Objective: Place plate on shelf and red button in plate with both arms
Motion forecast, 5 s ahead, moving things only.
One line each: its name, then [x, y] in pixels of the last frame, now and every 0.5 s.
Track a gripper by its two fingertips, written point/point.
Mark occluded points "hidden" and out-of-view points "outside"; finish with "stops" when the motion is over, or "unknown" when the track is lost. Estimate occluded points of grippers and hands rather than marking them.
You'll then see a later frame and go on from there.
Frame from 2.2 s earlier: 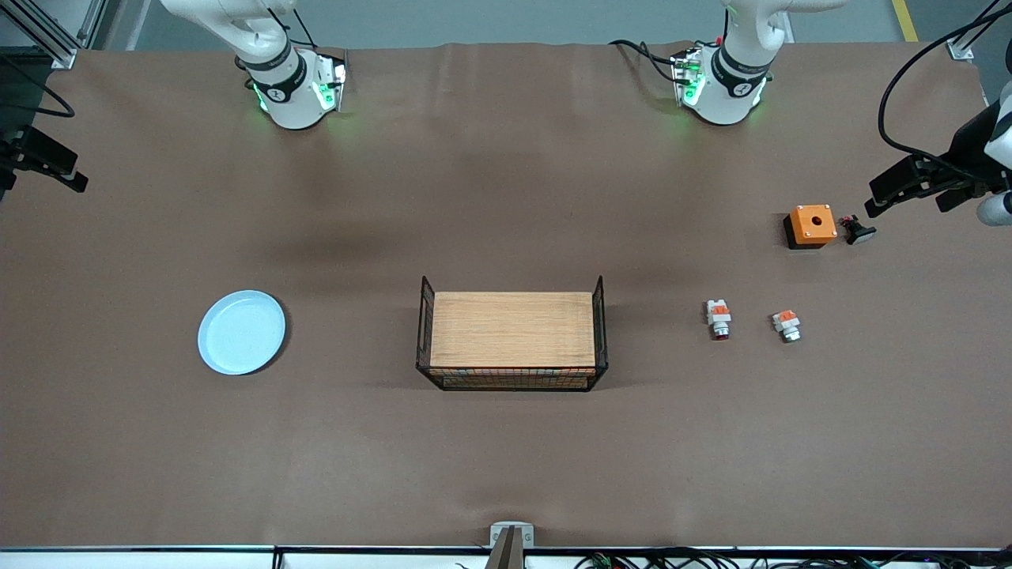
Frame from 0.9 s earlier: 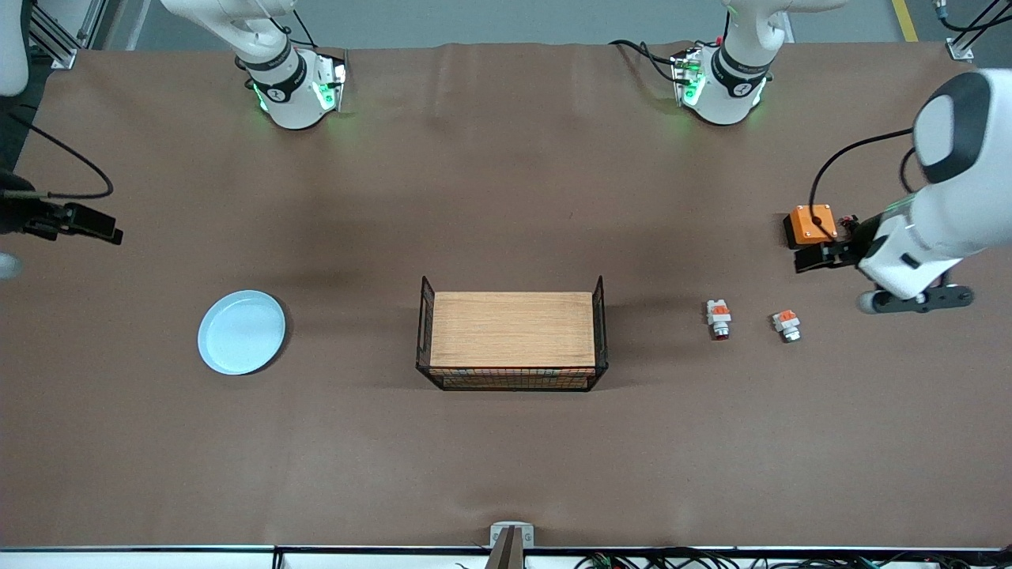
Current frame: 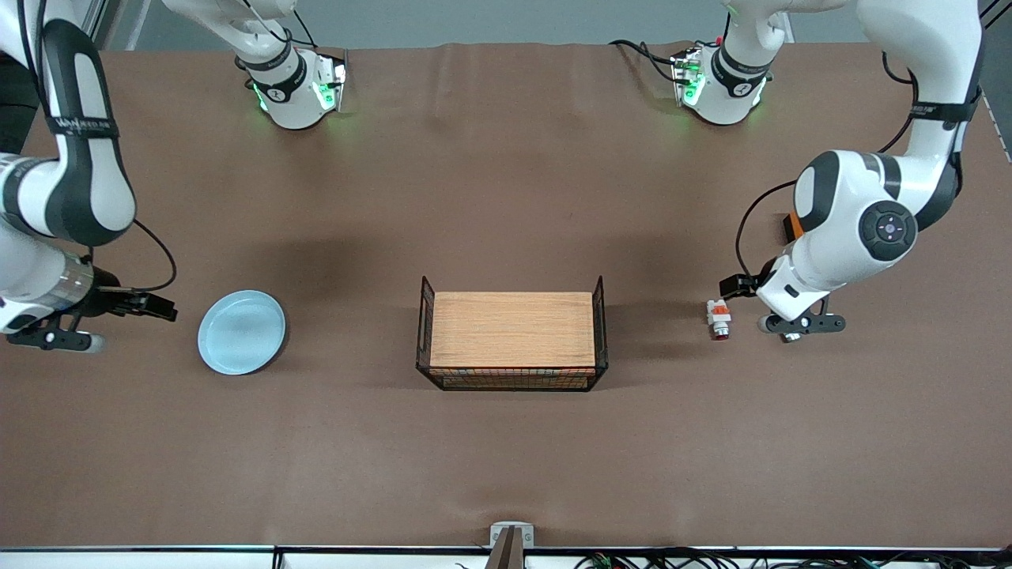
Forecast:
light blue plate: [242, 332] [242, 332] [242, 332] [242, 332] [242, 332] [243, 333] [245, 336] [224, 334] [214, 325] [256, 290] [300, 256]
red push button: [718, 318] [718, 318] [718, 318] [718, 318] [718, 318] [721, 321] [725, 327] [751, 310] [761, 292] [709, 274] [659, 256]
robot's left gripper: [727, 296]/[772, 296] [713, 308]/[755, 307] [702, 314]/[742, 313] [699, 319]/[735, 318] [705, 320]/[725, 319] [706, 320]/[724, 320] [714, 327]/[732, 327] [737, 311]/[757, 310] [760, 293]/[782, 290] [701, 278]/[721, 266] [652, 271]/[665, 251]
robot's right gripper: [124, 311]/[170, 316] [147, 329]/[188, 331] [165, 337]/[202, 338] [176, 337]/[211, 337] [186, 337]/[214, 337] [197, 336]/[212, 336] [205, 335]/[206, 336] [198, 334]/[199, 334] [156, 311]/[157, 312] [169, 245]/[170, 246] [275, 202]/[276, 204]

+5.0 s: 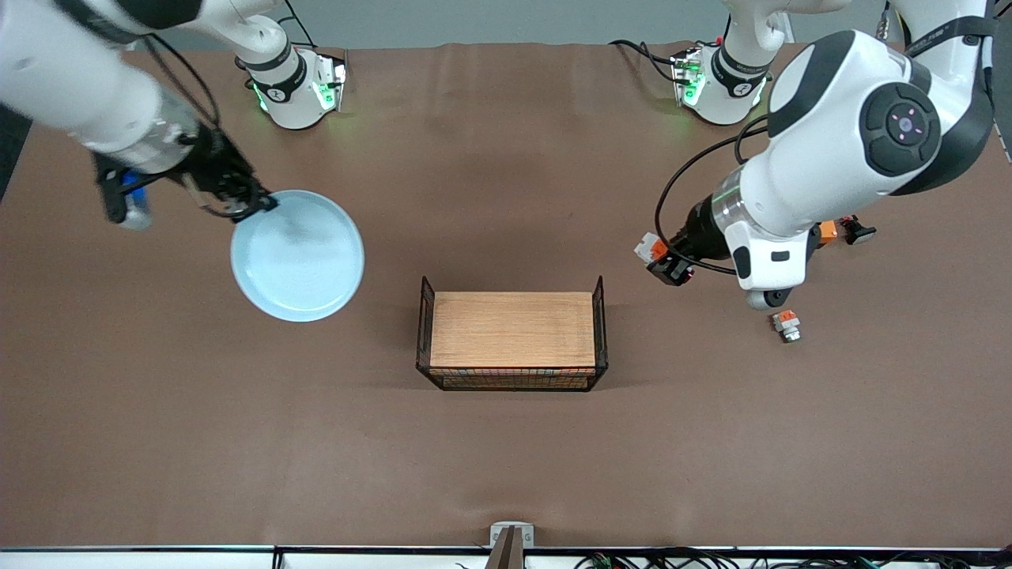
light blue plate: [297, 256] [368, 267] [439, 278] [494, 291] [501, 311] [502, 317] stops
red push button: [659, 256] [641, 260] [623, 263] [609, 266] [610, 267] [610, 267] [608, 268] [605, 268] [602, 269] [587, 269] [561, 273]
robot's left gripper: [653, 270]/[667, 251] [623, 270]/[629, 246] [608, 278]/[611, 254] [607, 283]/[610, 259] [609, 284]/[611, 260] [609, 284]/[612, 260] [609, 288]/[612, 264] [607, 288]/[610, 264] [603, 286]/[606, 263] [585, 286]/[589, 263] [556, 285]/[560, 263]
robot's right gripper: [271, 203]/[272, 204] [391, 177]/[391, 179] [472, 200]/[471, 202] [497, 243]/[497, 244] [505, 264]/[505, 266] [504, 272]/[503, 273] [503, 276]/[502, 279] [505, 264]/[503, 296] [503, 263]/[503, 304] [445, 262]/[466, 306] [313, 257]/[361, 288]

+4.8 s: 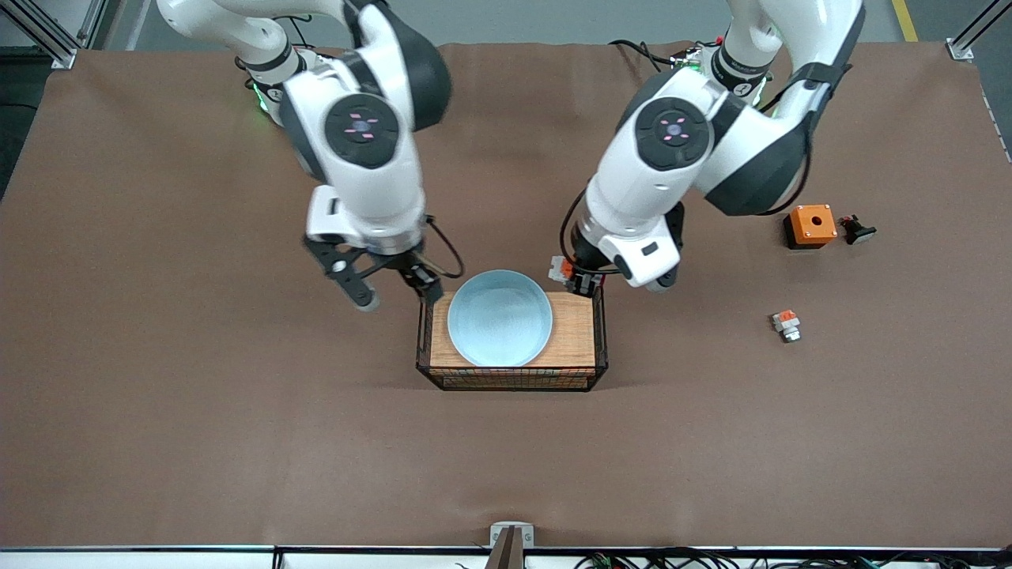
red push button: [572, 270] [547, 277] [527, 287] [515, 297] [512, 306] [510, 314] stops
robot's left gripper: [571, 285]/[576, 263] [546, 290]/[550, 269] [521, 295]/[523, 274] [507, 314]/[509, 294] [502, 324]/[505, 305] [505, 329]/[507, 310] [504, 334]/[507, 307] [501, 341]/[505, 296] [558, 308]/[566, 256] [678, 274]/[701, 221] [759, 258]/[793, 211]
robot's right gripper: [387, 258]/[423, 297] [241, 254]/[299, 275] [122, 266]/[186, 270] [64, 267]/[129, 270] [65, 265]/[128, 269] [30, 261]/[95, 266] [8, 235]/[77, 239] [1, 198]/[69, 201] [16, 183]/[82, 185] [16, 184]/[81, 186] [7, 187]/[74, 189]

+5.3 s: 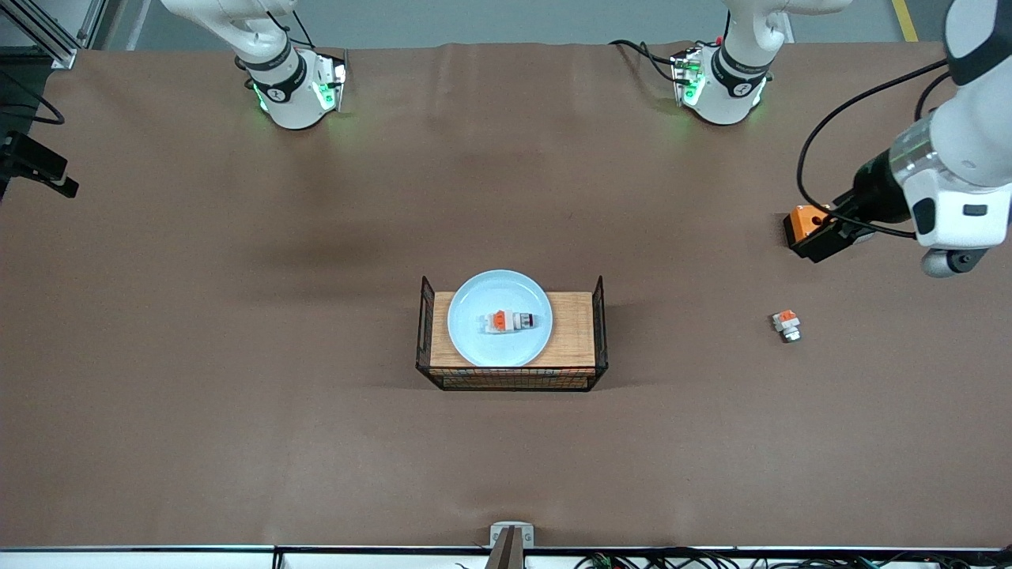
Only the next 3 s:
robot's left gripper: [799, 251]/[836, 209] [845, 243]/[890, 212] [884, 250]/[936, 231] [829, 282]/[883, 269] [864, 261]/[922, 251] [863, 239]/[922, 231] [863, 249]/[923, 242]

